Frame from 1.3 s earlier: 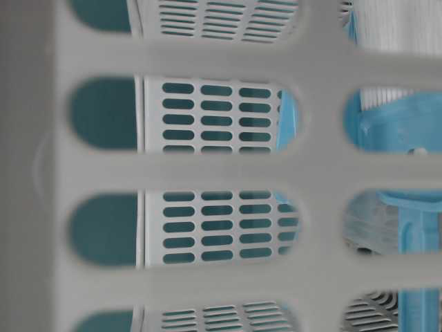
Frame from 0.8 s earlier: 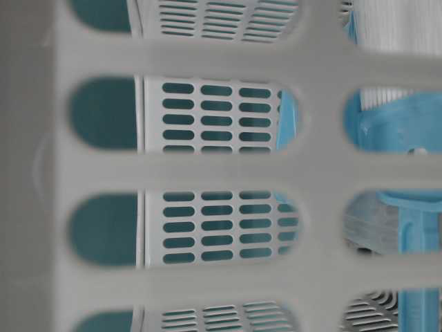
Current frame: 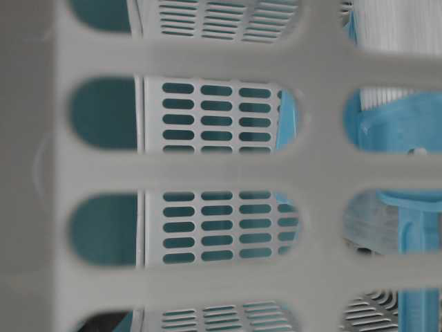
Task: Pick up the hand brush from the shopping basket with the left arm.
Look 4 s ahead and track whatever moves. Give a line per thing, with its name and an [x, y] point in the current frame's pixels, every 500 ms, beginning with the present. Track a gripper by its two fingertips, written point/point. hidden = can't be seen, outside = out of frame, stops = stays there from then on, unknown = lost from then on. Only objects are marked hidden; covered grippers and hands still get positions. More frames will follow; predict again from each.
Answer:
left gripper: [131, 294]/[130, 315] [219, 248]/[213, 302] [308, 263]/[381, 310] outside outside outside outside outside outside

